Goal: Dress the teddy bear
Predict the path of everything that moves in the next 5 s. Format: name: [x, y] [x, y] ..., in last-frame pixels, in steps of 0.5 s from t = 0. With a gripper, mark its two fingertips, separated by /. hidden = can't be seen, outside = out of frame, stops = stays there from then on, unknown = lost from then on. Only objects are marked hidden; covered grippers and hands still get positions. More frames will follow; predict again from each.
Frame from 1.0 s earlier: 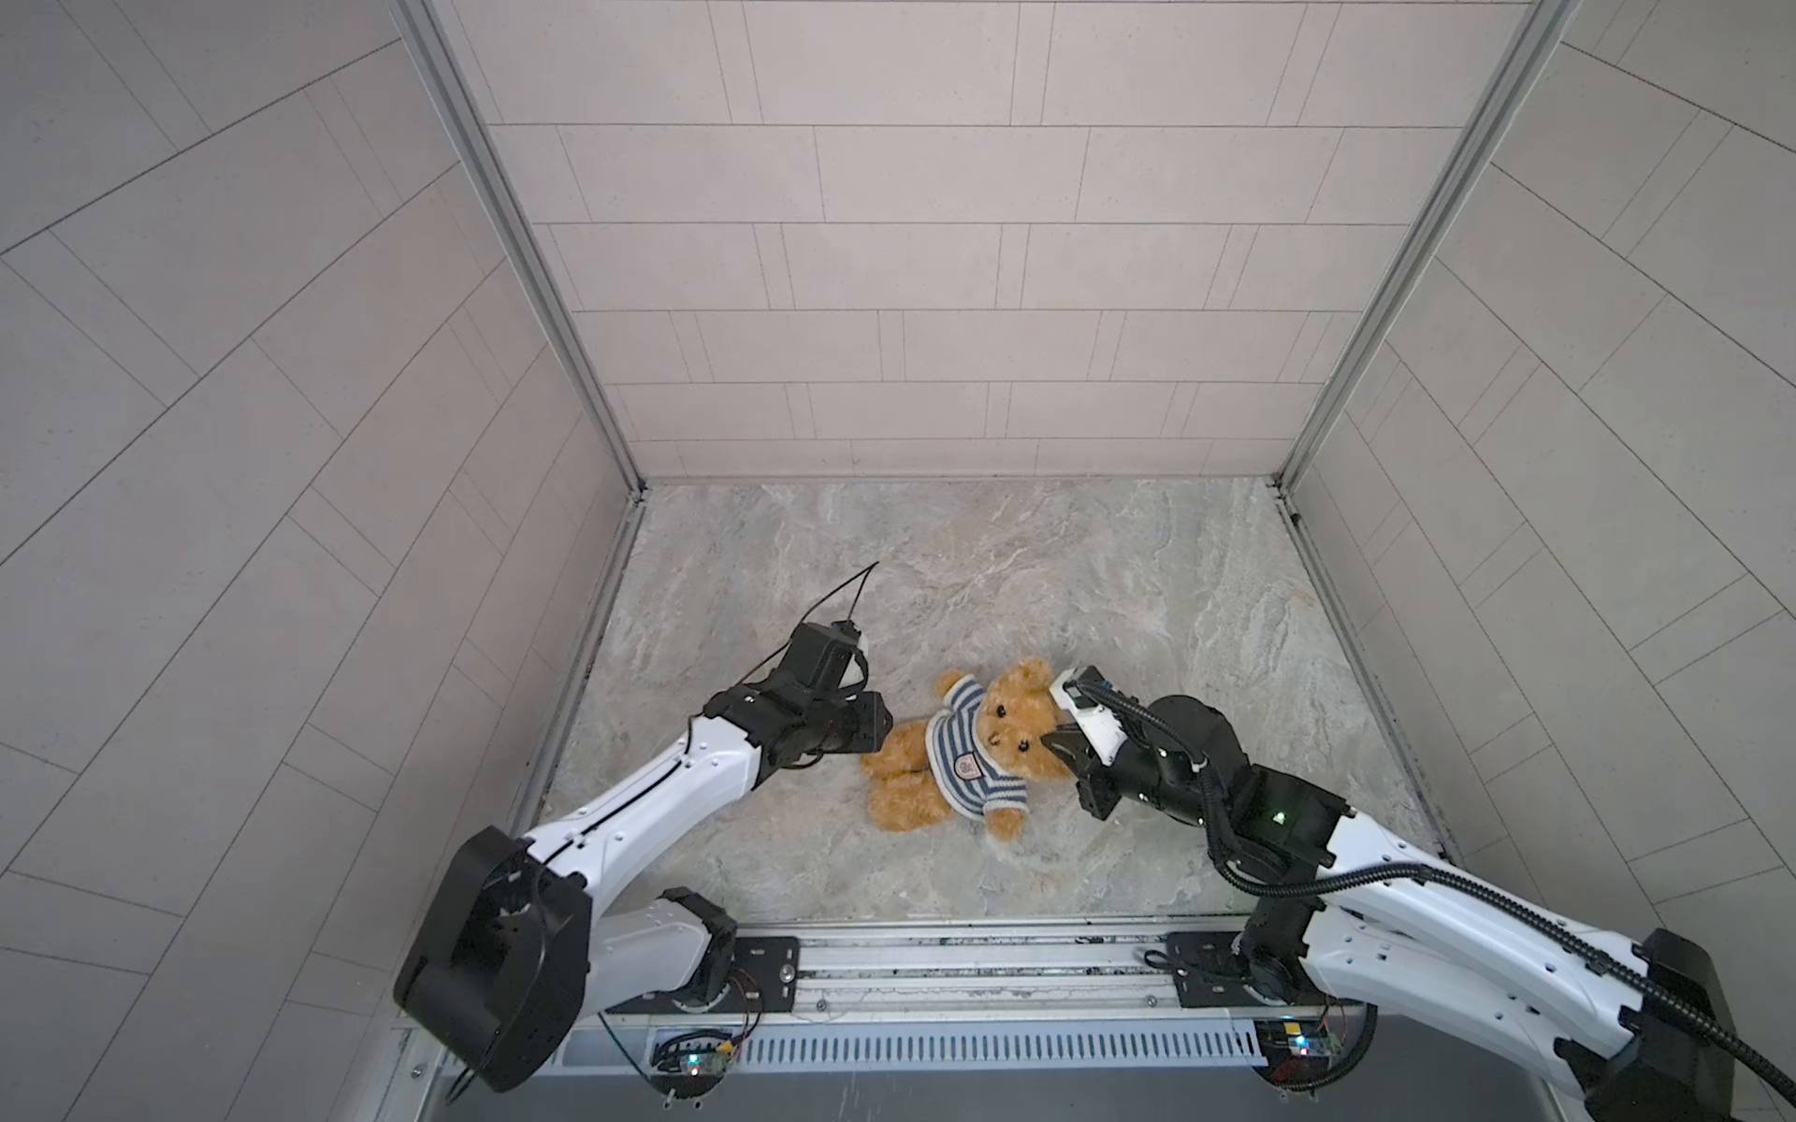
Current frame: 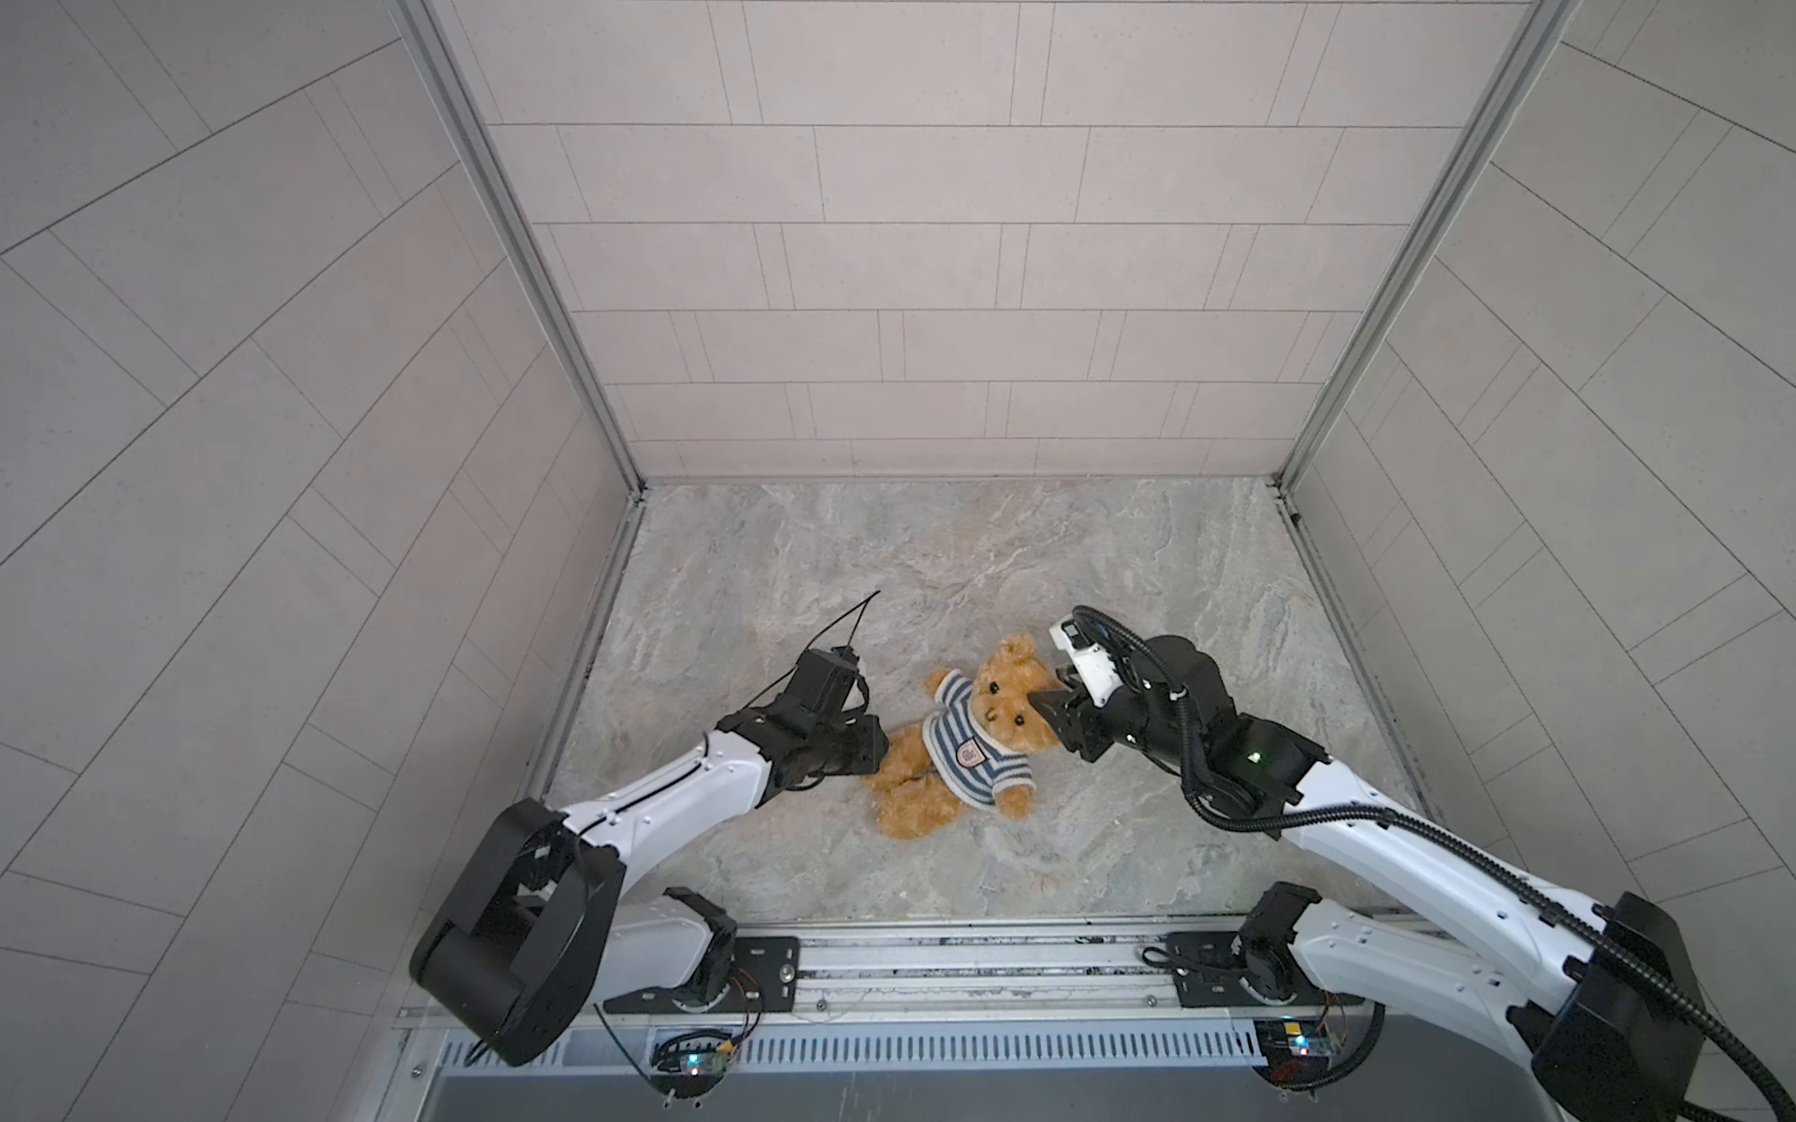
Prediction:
left gripper: [884, 760]/[887, 738] [889, 771]/[893, 747] [892, 780]/[898, 755] [892, 785]/[898, 760] [895, 793]/[900, 767] [898, 802]/[903, 776] [897, 808]/[902, 781] [896, 814]/[901, 786] [850, 787]/[876, 758] [774, 737]/[835, 709] [698, 687]/[794, 659]
right gripper: [1030, 698]/[1055, 682] [1055, 745]/[1080, 727] [1073, 778]/[1097, 760] [1061, 752]/[1080, 737] [1043, 722]/[1063, 706] [1029, 703]/[1048, 689] [1026, 694]/[1045, 680] [1023, 685]/[1042, 671] [1056, 677]/[1088, 665] [1114, 670]/[1167, 660] [1172, 662]/[1245, 655]

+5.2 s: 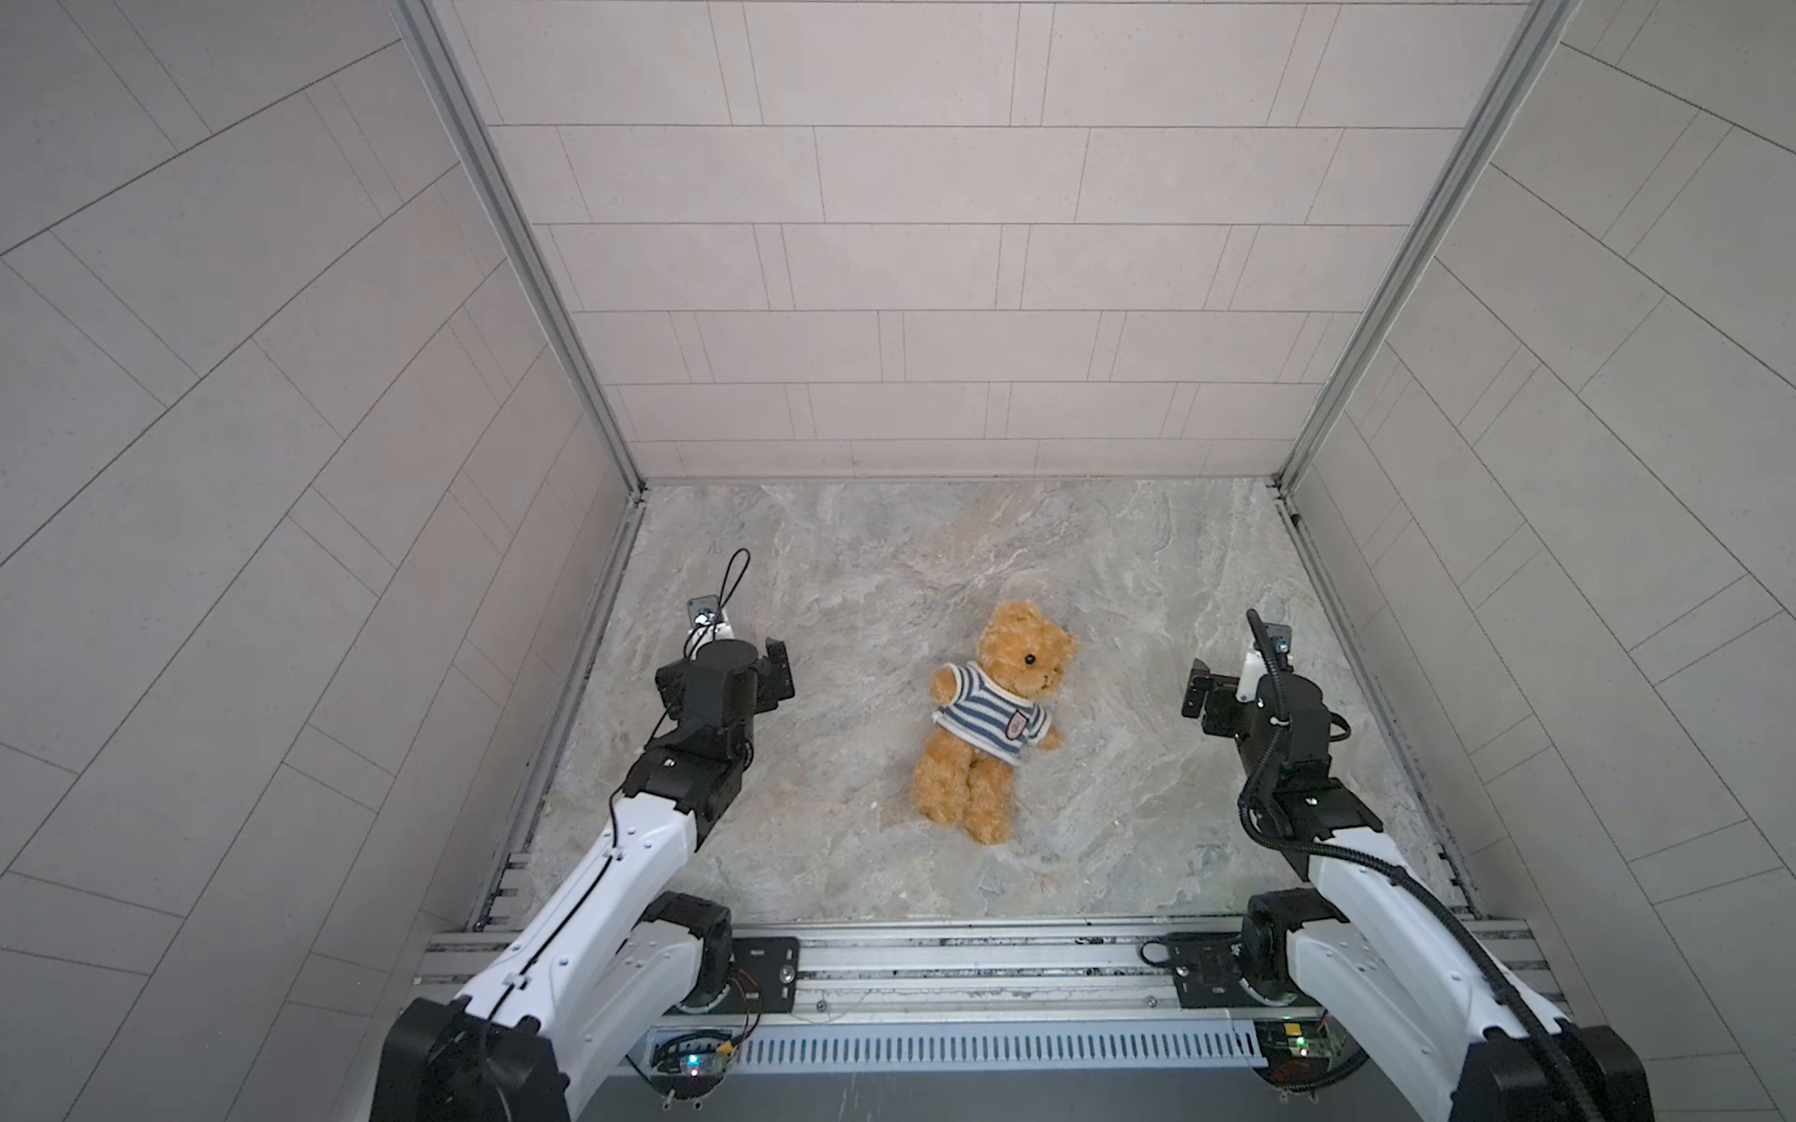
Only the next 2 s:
right gripper: [1195, 659]/[1277, 654] [1186, 648]/[1266, 645] [1177, 637]/[1255, 636] [1166, 628]/[1242, 628] [1151, 628]/[1226, 626]

